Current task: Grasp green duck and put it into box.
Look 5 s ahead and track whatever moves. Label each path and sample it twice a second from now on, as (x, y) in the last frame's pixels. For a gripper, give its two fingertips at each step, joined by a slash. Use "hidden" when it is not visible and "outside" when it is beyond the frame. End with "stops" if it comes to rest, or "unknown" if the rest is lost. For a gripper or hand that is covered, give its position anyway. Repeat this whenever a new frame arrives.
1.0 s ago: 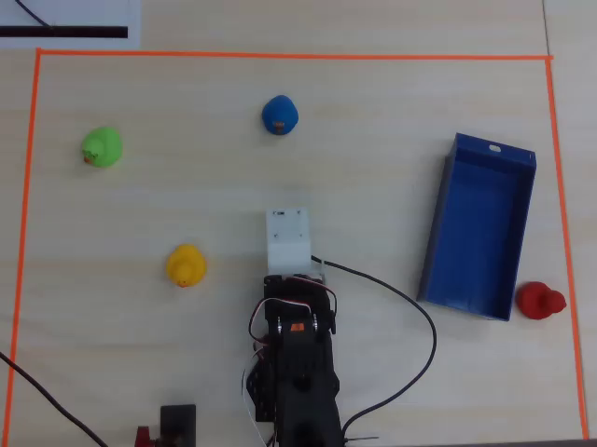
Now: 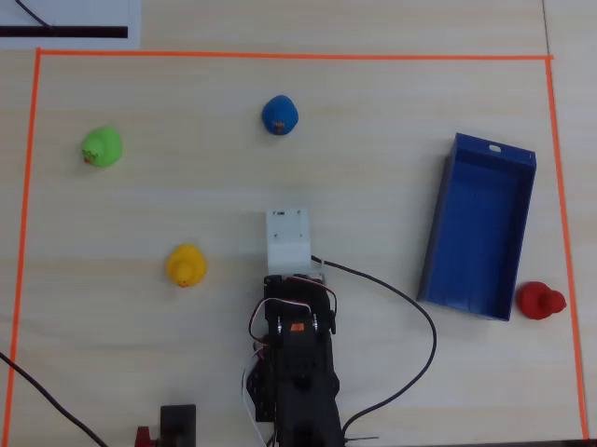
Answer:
green rubber duck: (102, 147) (102, 147) (102, 147) (102, 147) (102, 147) (102, 147) hidden (102, 147) (102, 147) (99, 144) (125, 126)
gripper: (292, 279)/(282, 279) (292, 279)/(282, 279) (292, 279)/(282, 279) (292, 279)/(282, 279) (292, 278)/(292, 278) (194, 166)/(194, 166) (115, 144)/(90, 158) (128, 141)/(86, 158) (116, 137)/(75, 153) (113, 133)/(72, 149) (107, 132)/(98, 136)

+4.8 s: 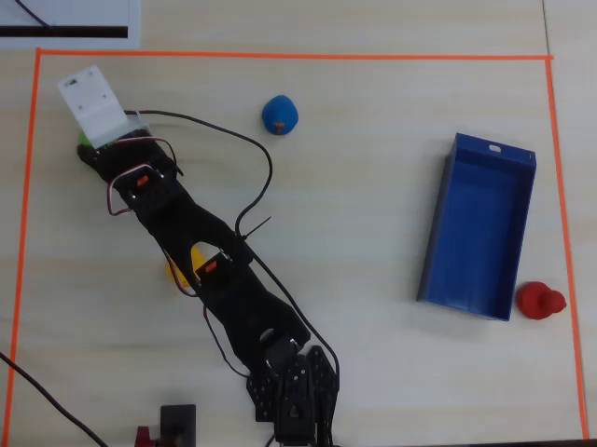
green rubber duck: (98, 142) (165, 103) (231, 65) hidden hidden hidden hidden (473, 244) stops
gripper: (112, 132)/(86, 142) (102, 120)/(94, 123) (229, 62)/(219, 62) (481, 137)/(474, 131) (499, 229)/(495, 222) (492, 234)/(488, 227) (496, 242)/(481, 224) (467, 195)/(464, 192) (293, 233)/(293, 233) (289, 277)/(289, 277) (289, 279)/(289, 279)

